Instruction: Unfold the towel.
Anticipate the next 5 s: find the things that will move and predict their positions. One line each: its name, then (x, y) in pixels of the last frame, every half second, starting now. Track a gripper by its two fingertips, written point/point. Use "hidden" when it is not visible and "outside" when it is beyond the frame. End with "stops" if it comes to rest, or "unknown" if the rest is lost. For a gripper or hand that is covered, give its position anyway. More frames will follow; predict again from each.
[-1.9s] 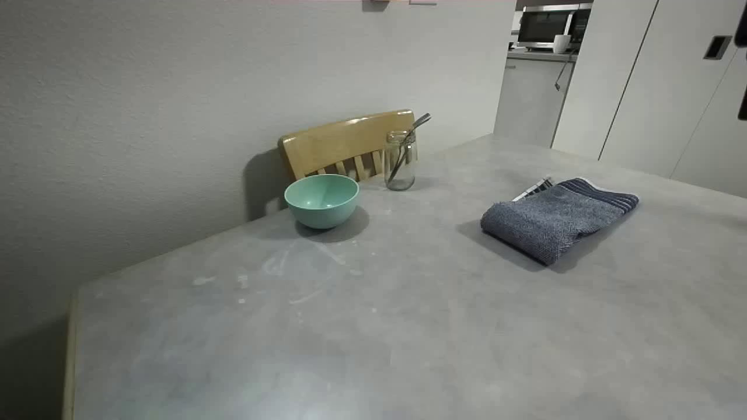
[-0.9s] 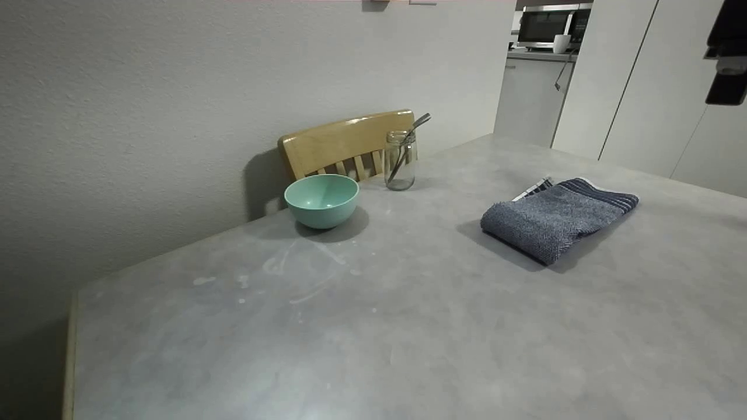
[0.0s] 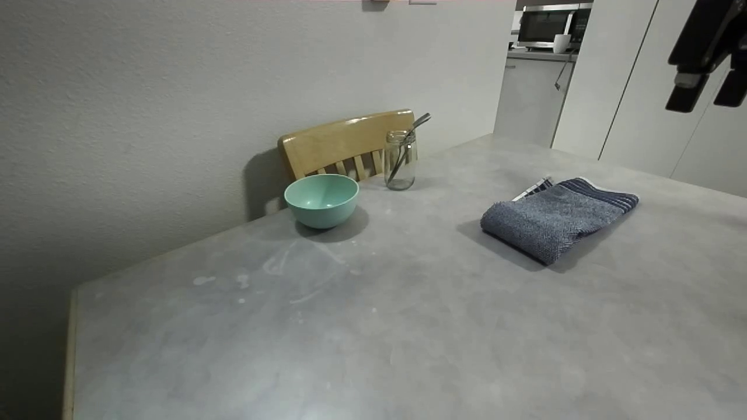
gripper: (720, 104)/(678, 109) (722, 113)/(684, 126) (719, 114)/(682, 126) (699, 115)/(662, 125) (655, 129)/(629, 140) (653, 129)/(628, 139) (648, 129)/(624, 141) (651, 127)/(631, 137) (655, 125)/(643, 132) (648, 129)/(638, 136) (648, 150)/(634, 154)

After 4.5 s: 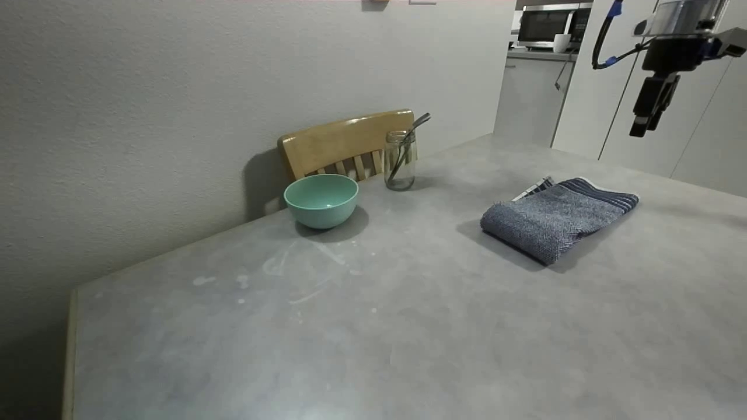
gripper: (647, 130)/(638, 137) (647, 152)/(634, 156) (629, 167)/(613, 168) (621, 166)/(605, 166) (620, 181)/(604, 182) (615, 189)/(598, 190) (614, 191)/(598, 190) (614, 191)/(602, 188) (605, 190)/(591, 184) (594, 191)/(582, 187) (591, 192)/(586, 190)

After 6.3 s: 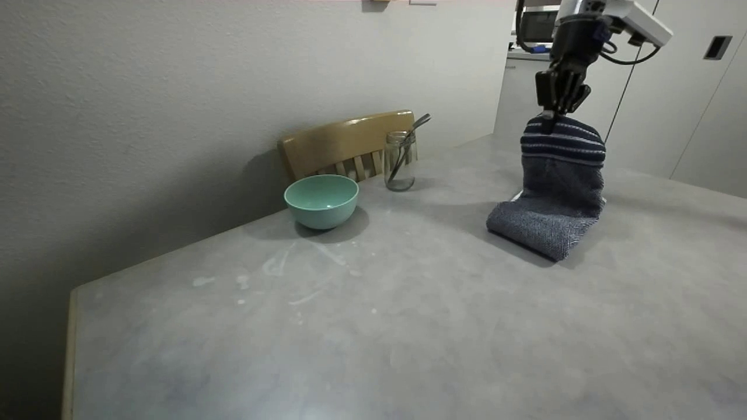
blue striped towel: (553, 194) (541, 198) (526, 203) (514, 226) (502, 250) (498, 257) stops
gripper: (550, 134)/(547, 133) (513, 148)/(510, 148) (473, 161)/(469, 162) (440, 181)/(435, 182) (442, 197)/(423, 203) (449, 178)/(408, 190) (495, 167)/(463, 172) (540, 164)/(512, 166) (538, 167)/(509, 169) (505, 233)/(484, 236) (504, 245)/(485, 248)

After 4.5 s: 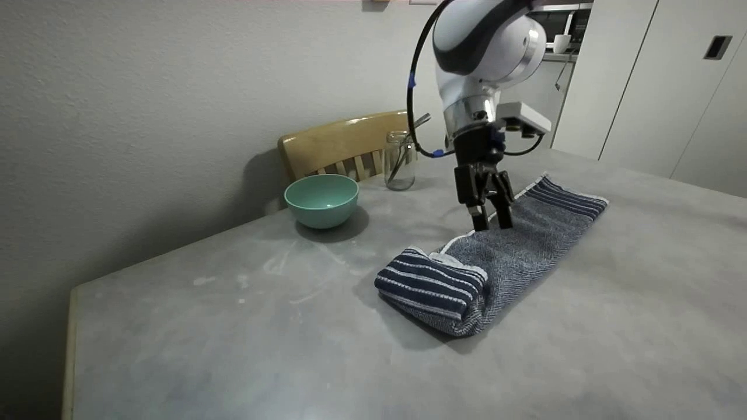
blue striped towel: (498, 257) (498, 257) (498, 257) (498, 257) (498, 257) (498, 257) (498, 257) (498, 258) (494, 262) (484, 267) (476, 271)
gripper: (505, 229)/(484, 231) (505, 247)/(486, 250) (466, 239)/(437, 238) (441, 243)/(407, 242) (442, 249)/(407, 248) (443, 250)/(405, 251) (445, 259)/(406, 259) (443, 264)/(403, 265) (428, 284)/(391, 289) (394, 296)/(376, 298) (385, 296)/(355, 301)

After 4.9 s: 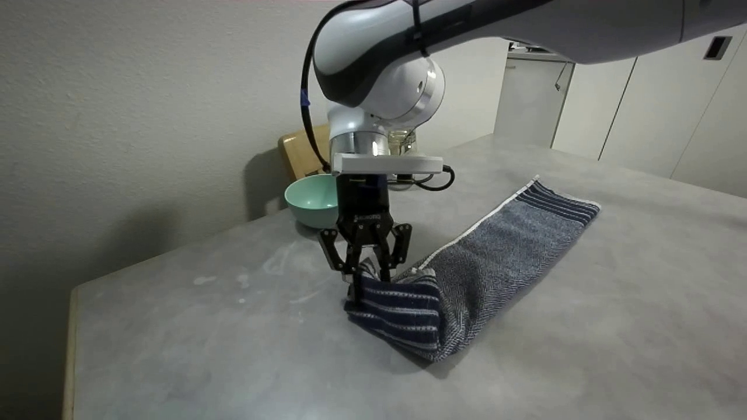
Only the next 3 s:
blue striped towel: (476, 271) (471, 274) (459, 284) (451, 292) (451, 292) (454, 294) (458, 295)
gripper: (385, 297)/(358, 301) (383, 287)/(326, 302) (365, 299)/(307, 316) (374, 297)/(320, 316) (382, 293)/(332, 313) (410, 317)/(368, 339) (425, 308)/(380, 333)

